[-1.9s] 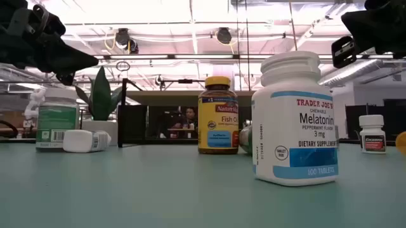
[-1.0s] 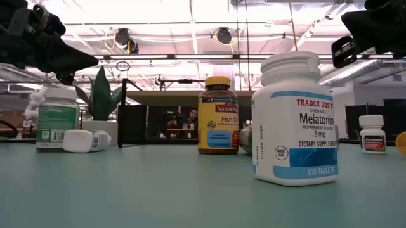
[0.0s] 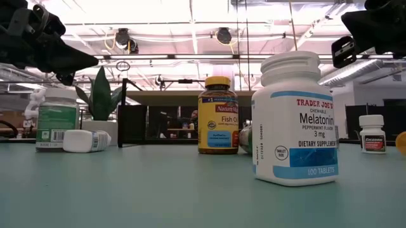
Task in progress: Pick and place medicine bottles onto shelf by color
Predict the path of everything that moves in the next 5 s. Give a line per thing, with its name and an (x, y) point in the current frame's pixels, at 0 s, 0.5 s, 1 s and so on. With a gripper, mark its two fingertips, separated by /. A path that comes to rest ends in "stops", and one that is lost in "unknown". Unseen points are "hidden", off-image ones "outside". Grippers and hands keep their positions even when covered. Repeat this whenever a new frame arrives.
robot's left gripper: (98, 62)/(97, 61) (98, 62)/(97, 61) (98, 62)/(97, 61) (97, 64)/(97, 64) (99, 49)/(99, 49) (100, 31)/(99, 30) (106, 60)/(106, 59) (116, 49)/(116, 48) (125, 60)/(123, 56) (109, 73)/(103, 65) (103, 69)/(100, 54)
robot's right gripper: (346, 28)/(346, 28) (347, 28)/(347, 28) (346, 28)/(346, 28) (346, 27)/(346, 27) (321, 49)/(318, 51) (309, 63)/(305, 71) (302, 40)/(298, 47) (295, 44)/(294, 50) (292, 63)/(294, 68) (293, 59)/(291, 67) (296, 34)/(293, 42)

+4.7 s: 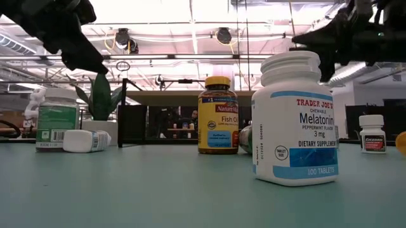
green-labelled bottle with white cap: (58, 120) (58, 120) (58, 120) (58, 120) (57, 120) (58, 120) (68, 110) (111, 56) (180, 12) (219, 13) (231, 8)
small white rectangular bottle: (86, 141) (86, 141) (86, 141) (86, 141) (86, 141) (86, 141) (88, 141) (98, 141) stops
robot's left gripper: (108, 72)/(103, 60) (108, 55)/(107, 40) (93, 65)/(93, 60) (73, 79)/(76, 80) (69, 82)/(74, 83) (57, 97)/(60, 101) (71, 91)/(67, 94) (113, 32)/(106, 27) outside outside outside
robot's right gripper: (295, 48)/(292, 57) (298, 32)/(293, 41) (304, 34)/(292, 51) (302, 53)/(290, 73) (301, 54)/(290, 74) (299, 54)/(289, 75) (300, 45)/(288, 69) outside/(255, 21) outside/(225, 19) outside/(222, 32) outside/(224, 29)

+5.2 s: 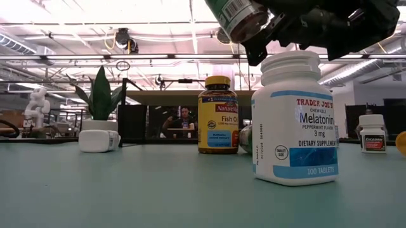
green-labelled bottle with white cap: (232, 5) (232, 6) (232, 8) (233, 6) (233, 6) (217, 17) (188, 35) (169, 59) (159, 76) (157, 81) (159, 80)
robot's left gripper: outside outside outside outside outside outside (188, 17)/(194, 13) (170, 44)/(173, 44) (161, 71)/(164, 71) stops
robot's right gripper: outside/(225, 27) (229, 18)/(224, 32) (229, 10)/(232, 21) (231, 13)/(237, 21) (232, 12)/(239, 20) (232, 22)/(243, 27) (236, 17)/(248, 25) (233, 19)/(242, 30) (231, 39)/(241, 47) (231, 44)/(241, 51) (230, 41)/(240, 50)

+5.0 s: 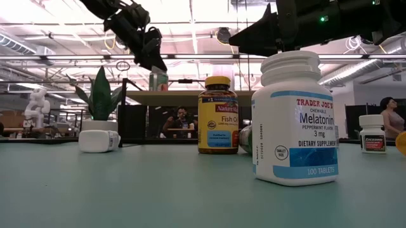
robot's left gripper: (160, 73)/(166, 70) (168, 54)/(173, 50) (176, 27)/(180, 23) (166, 8)/outside outside outside (193, 29)/(194, 19) (210, 52)/(217, 49) (219, 70)/(226, 68) (225, 83)/(232, 75) (225, 82)/(230, 76)
robot's right gripper: (230, 41)/(240, 50) (230, 42)/(239, 51) (230, 41)/(238, 51) (232, 34)/(237, 46) (230, 28)/(232, 47) (232, 13)/(229, 38) (243, 7)/(244, 18) (290, 13)/(287, 25) (302, 29)/(293, 52) (301, 30)/(292, 52) (299, 32)/(292, 55)

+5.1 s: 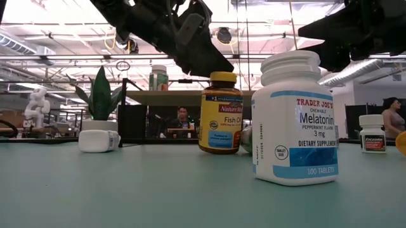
yellow fish oil bottle: (221, 114) (220, 117) (220, 117) (220, 117) (211, 104) (171, 54) (154, 56) (154, 66) (154, 74) stops
robot's left gripper: (225, 82)/(230, 76) (221, 71)/(225, 64) (221, 78)/(224, 73) (225, 86)/(229, 81) (222, 87)/(226, 84) (168, 18)/(171, 12) (155, 46)/(160, 44) (157, 58)/(163, 57) (156, 59)/(162, 57) (156, 58)/(164, 56) (157, 43)/(164, 40)
robot's right gripper: (299, 32)/(292, 55) (299, 32)/(292, 55) (297, 34)/(291, 56) (296, 36)/(291, 58) (297, 38)/(291, 59) (297, 40)/(291, 62) (291, 43)/(289, 64) stops

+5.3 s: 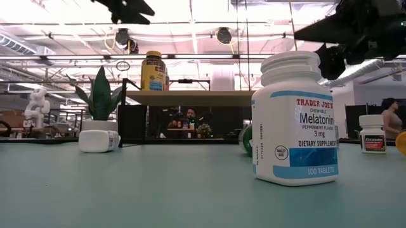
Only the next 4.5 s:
robot's left gripper: (150, 23)/(154, 15) (112, 36)/(107, 14) (7, 8)/outside outside outside outside outside outside outside outside
robot's right gripper: (295, 36)/(288, 61) (299, 17)/(286, 50) (299, 16)/(282, 44) (272, 28)/(263, 43) (267, 33)/(257, 48) (268, 44)/(257, 58) stops

